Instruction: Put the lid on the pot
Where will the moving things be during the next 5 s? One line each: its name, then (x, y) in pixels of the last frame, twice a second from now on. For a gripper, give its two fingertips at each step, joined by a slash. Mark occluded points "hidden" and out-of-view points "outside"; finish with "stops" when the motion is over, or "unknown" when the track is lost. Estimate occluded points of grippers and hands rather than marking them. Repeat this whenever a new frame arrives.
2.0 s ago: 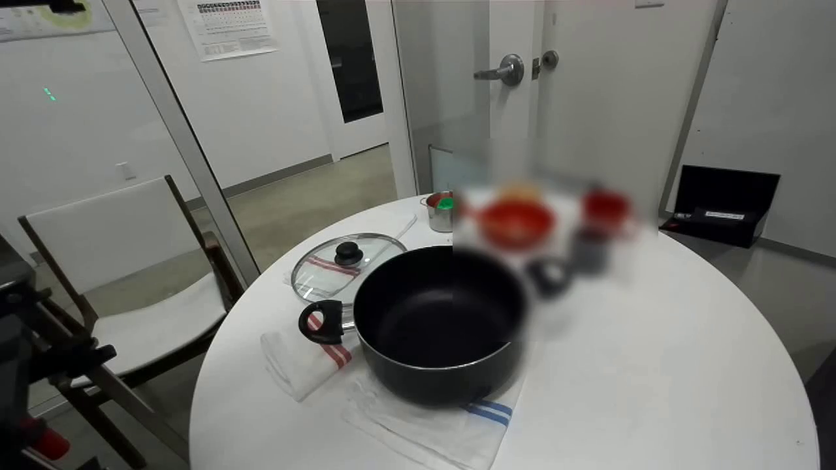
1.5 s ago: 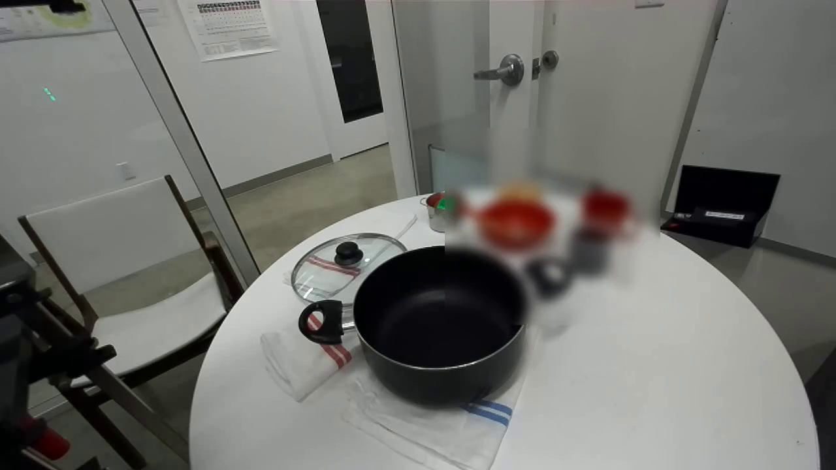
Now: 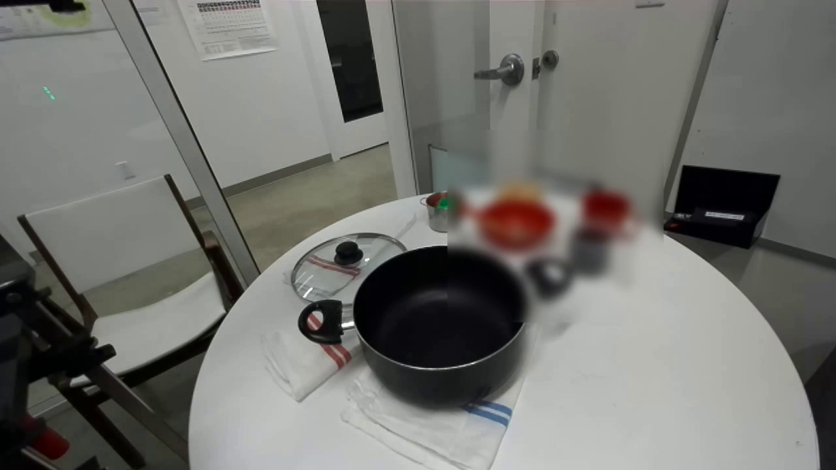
gripper: outside (313, 31)/(244, 40) (334, 125)/(276, 133) (350, 181)/(298, 187) (364, 215)/(318, 222) (367, 238)/(324, 246) (371, 245)/(329, 253) (370, 250)/(328, 257) (366, 255)/(338, 259) (364, 251)/(342, 254) (367, 243)/(344, 247)

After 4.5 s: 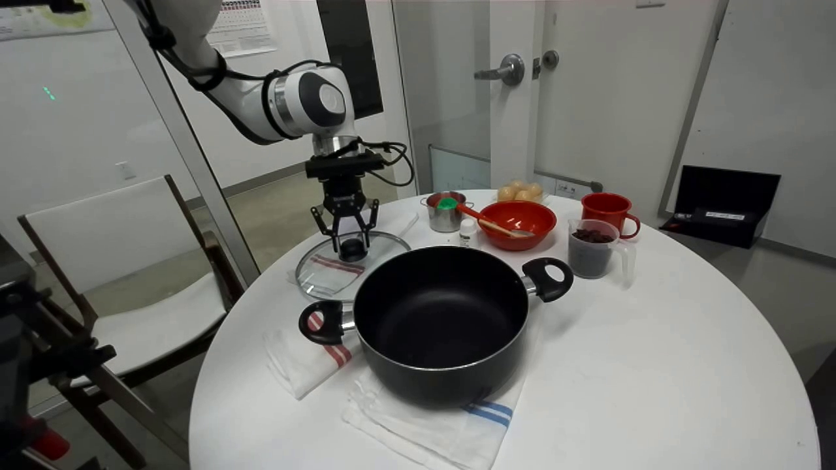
glass lid with black knob: (354, 265) (356, 260) (359, 235) (363, 211) (375, 198) (394, 207) (410, 227) (421, 248) (429, 271) (426, 289) (425, 294)
gripper: (364, 251)/(342, 255) (366, 244)/(344, 248) (370, 220)/(347, 224) (369, 193)/(345, 198) (384, 176)/(358, 180) (405, 189)/(377, 188) (423, 207)/(395, 202) (435, 229)/(406, 221) (438, 254)/(410, 242) (433, 276)/(406, 261) (431, 280)/(406, 264)

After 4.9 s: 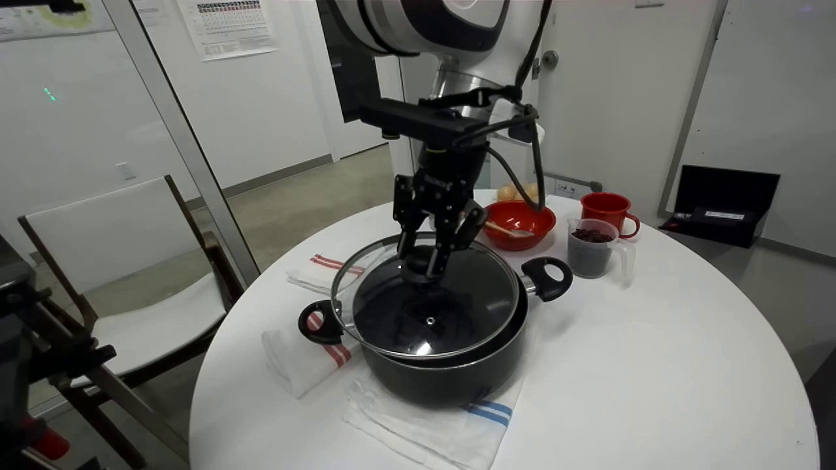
glass lid with black knob: (425, 294) (426, 294) (429, 291) (434, 291) (439, 294) (441, 298) stops
gripper: (432, 279)/(406, 263) (432, 280)/(407, 264) (436, 275)/(410, 260) (440, 277)/(414, 262) (446, 280)/(420, 265) (444, 287)/(419, 271) (444, 288)/(419, 272) stops

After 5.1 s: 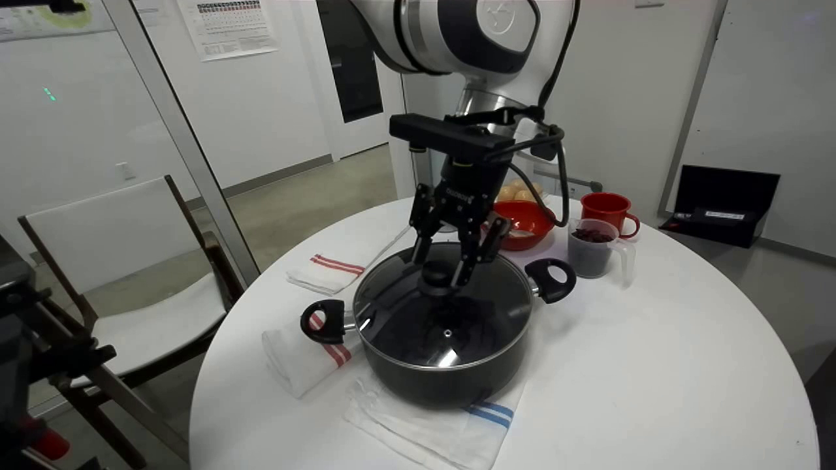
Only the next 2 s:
gripper: (455, 291)/(420, 269) (467, 286)/(418, 258) (467, 285)/(418, 256) (459, 273)/(410, 246) (434, 251)/(386, 228)

